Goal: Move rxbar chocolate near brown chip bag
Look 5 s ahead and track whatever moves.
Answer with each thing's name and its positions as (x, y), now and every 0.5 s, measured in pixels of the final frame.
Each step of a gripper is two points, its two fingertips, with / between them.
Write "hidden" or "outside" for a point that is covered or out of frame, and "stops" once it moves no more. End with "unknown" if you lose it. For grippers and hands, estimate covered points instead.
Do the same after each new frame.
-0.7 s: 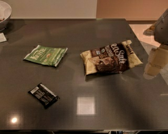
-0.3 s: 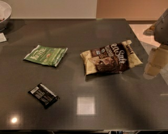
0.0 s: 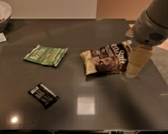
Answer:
black rxbar chocolate bar: (44, 96) (44, 96) (44, 96) (44, 96) (44, 96) (44, 96) (44, 96) (44, 94) (43, 91) (44, 90) (54, 82)
robot gripper with tan fingers: (130, 77)/(127, 35) (108, 77)/(107, 38) (88, 82)/(90, 44) (71, 88)/(74, 51) (55, 97)/(60, 62) (45, 106)/(51, 71) (40, 111)/(47, 77) (40, 110)/(45, 81) (43, 102)/(45, 85) (45, 97)/(46, 85) (55, 88)/(56, 77)

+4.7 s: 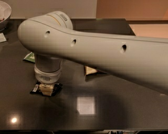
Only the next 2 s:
black rxbar chocolate bar: (46, 88) (58, 79) (70, 69) (78, 62) (82, 58)
robot gripper with tan fingers: (47, 95)/(48, 83) (59, 85)/(60, 74) (70, 75)/(71, 65) (79, 67)/(80, 58) (82, 63)/(83, 54)

